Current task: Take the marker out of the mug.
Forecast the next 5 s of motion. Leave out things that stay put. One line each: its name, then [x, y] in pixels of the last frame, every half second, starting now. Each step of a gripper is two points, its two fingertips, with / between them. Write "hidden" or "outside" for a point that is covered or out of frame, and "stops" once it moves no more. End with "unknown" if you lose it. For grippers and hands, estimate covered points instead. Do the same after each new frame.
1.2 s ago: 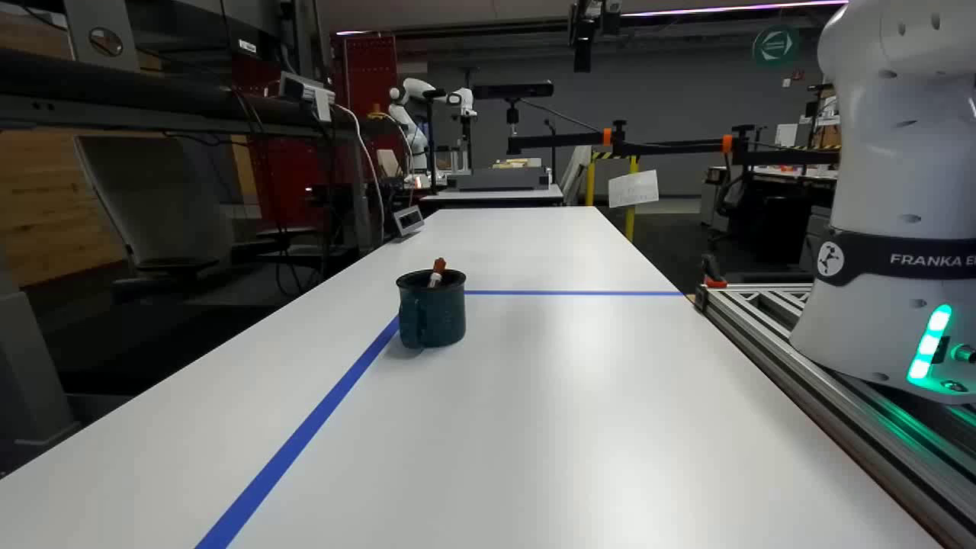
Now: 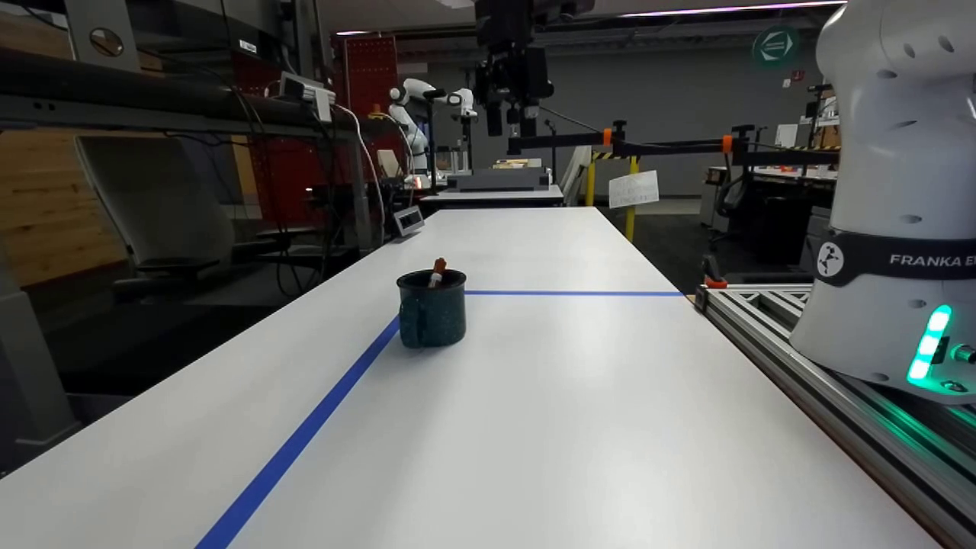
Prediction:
white marker with red cap: [430, 294] [430, 294] [430, 294] [430, 294] [430, 294] [430, 294] [430, 294] [430, 294] [431, 294] [432, 283] [443, 269]
gripper: [496, 135]/[527, 137] [499, 129]/[530, 134] [484, 109]/[522, 125] [433, 141]/[477, 162] [419, 192]/[466, 209] [404, 222]/[455, 236] [409, 252]/[448, 260] [424, 268]/[441, 271] [431, 271]/[449, 273] [434, 271]/[445, 273] [454, 222]/[464, 223]

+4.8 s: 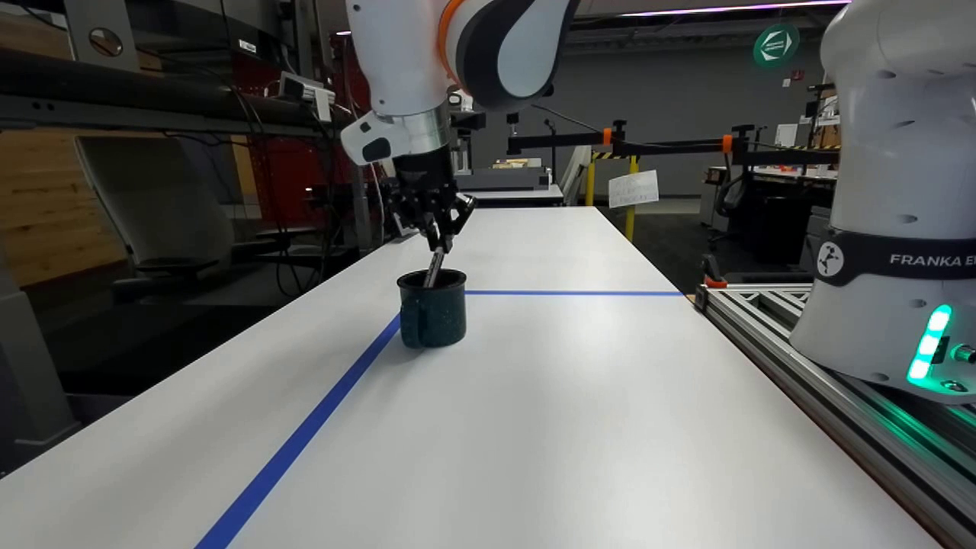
white marker with red cap: [433, 271] [458, 266] [483, 260] [497, 267] [501, 290] [504, 303] stops
gripper: [435, 246]/[446, 248] [473, 206]/[485, 207] [480, 235]/[492, 237] [496, 247]/[509, 247] [489, 268]/[501, 268] [500, 289]/[510, 288] [500, 288]/[513, 288] [453, 260]/[494, 265] [471, 194]/[518, 199] [475, 125]/[518, 131] [469, 114]/[507, 124]

